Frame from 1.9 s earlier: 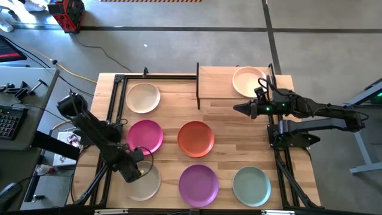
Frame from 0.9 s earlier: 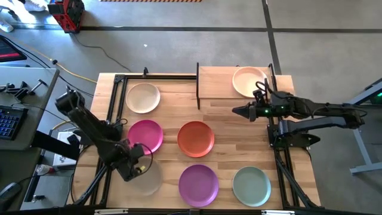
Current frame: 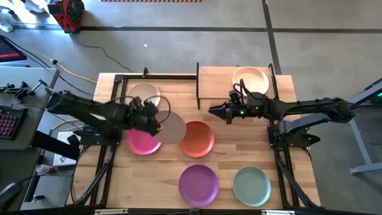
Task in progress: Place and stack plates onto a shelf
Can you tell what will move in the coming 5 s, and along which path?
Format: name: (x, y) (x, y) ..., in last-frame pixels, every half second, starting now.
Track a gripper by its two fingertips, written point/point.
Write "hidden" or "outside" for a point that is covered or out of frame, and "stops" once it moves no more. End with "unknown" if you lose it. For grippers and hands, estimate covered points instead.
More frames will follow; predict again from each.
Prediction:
beige plate: (169, 127) (174, 101) (177, 85) (179, 82) (180, 83) (183, 84) (191, 80) (229, 69) (252, 73) (258, 76) (255, 78)
robot's left gripper: (155, 112)/(155, 112) (161, 86)/(161, 86) (159, 72)/(159, 72) (163, 71)/(163, 71) (164, 71)/(164, 72) (169, 72)/(172, 76) (165, 64)/(169, 68) (164, 62)/(167, 66) (164, 61)/(167, 66) (164, 61)/(167, 66) (162, 59)/(166, 63)
robot's right gripper: (208, 110)/(209, 108) (199, 92)/(200, 87) (192, 82)/(195, 78) (193, 78)/(197, 74) (195, 77)/(196, 76) (197, 78)/(197, 78) (208, 73)/(208, 73) (247, 64)/(247, 64) (270, 74)/(270, 74) (270, 86)/(270, 86) (264, 88)/(264, 88)

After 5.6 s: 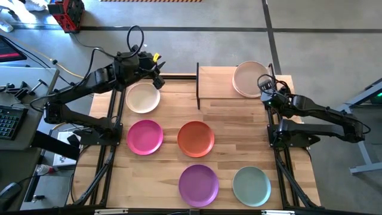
robot's left gripper: (161, 57)/(165, 62) (160, 55)/(163, 60) (160, 55)/(163, 60) (160, 55)/(163, 60) (160, 55)/(163, 60) (160, 55)/(163, 60) (160, 55)/(164, 59) (160, 54)/(164, 58) (158, 50)/(162, 54) stops
robot's right gripper: (262, 91)/(262, 91) (263, 90)/(263, 90) (263, 90)/(263, 90) (262, 88)/(263, 90) (263, 89)/(264, 91) (254, 92)/(256, 94) (249, 76)/(251, 77) (226, 80)/(227, 81) (228, 75)/(230, 75) (224, 83)/(227, 83) (227, 84)/(230, 84)

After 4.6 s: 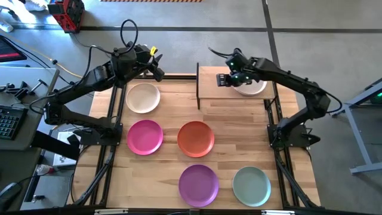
robot's right gripper: (224, 83)/(226, 83) (228, 84)/(230, 84) (231, 86)/(234, 85) (235, 87)/(238, 87) (234, 83)/(237, 82) (248, 76)/(251, 76) (252, 79)/(255, 79) (252, 81)/(255, 81) (251, 84)/(254, 84) stops

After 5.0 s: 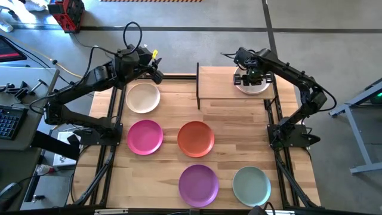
robot's left gripper: (157, 54)/(161, 58) (157, 54)/(161, 58) (157, 54)/(161, 58) (157, 54)/(161, 58) (157, 54)/(161, 58) (156, 56)/(160, 60) (149, 78)/(153, 82) (152, 100)/(154, 104) (164, 117)/(166, 121) (165, 130)/(167, 134) (165, 132)/(166, 136)
robot's right gripper: (248, 85)/(251, 85) (250, 83)/(253, 83) (264, 80)/(267, 79) (266, 83)/(269, 83) (263, 86)/(266, 86) (263, 83)/(266, 83) (233, 93)/(236, 93) (227, 121)/(229, 120) (230, 155)/(231, 152) (235, 170)/(235, 167) (236, 174)/(235, 170)

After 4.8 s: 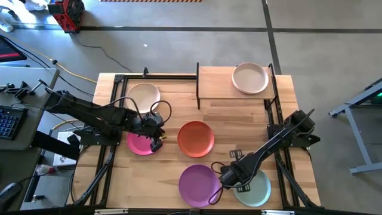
pale teal plate: (251, 186) (251, 186) (252, 187) (252, 188) (247, 188) (241, 180) stops
robot's right gripper: (237, 174)/(236, 170) (238, 175)/(238, 172) (238, 174)/(237, 171) (241, 176)/(240, 174) (249, 168)/(249, 168) (247, 157)/(247, 157) (245, 150)/(245, 150) (237, 155)/(239, 152) (232, 166)/(233, 162) stops

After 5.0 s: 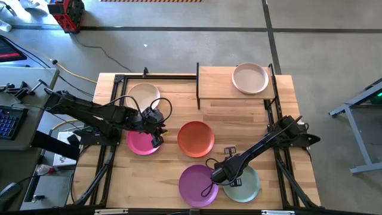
pale teal plate: (241, 183) (240, 185) (237, 177) (233, 151) (229, 124) (236, 92) (250, 73) (252, 71) (254, 71) (252, 72) (251, 73)
robot's left gripper: (165, 126)/(167, 131) (165, 127)/(166, 131) (165, 126)/(166, 131) (165, 125)/(167, 129) (165, 124)/(167, 128) (165, 123)/(167, 128) (165, 116)/(167, 121) (164, 107)/(166, 111) (162, 102)/(165, 106) (162, 99)/(164, 103) (161, 98)/(164, 102)
robot's right gripper: (232, 169)/(231, 164) (235, 165)/(235, 165) (240, 159)/(240, 159) (247, 141)/(247, 141) (245, 118)/(245, 118) (253, 94)/(253, 94) (267, 81)/(267, 81) (266, 81)/(266, 81) (270, 80)/(270, 80) (267, 79)/(267, 79) (267, 82)/(267, 82)

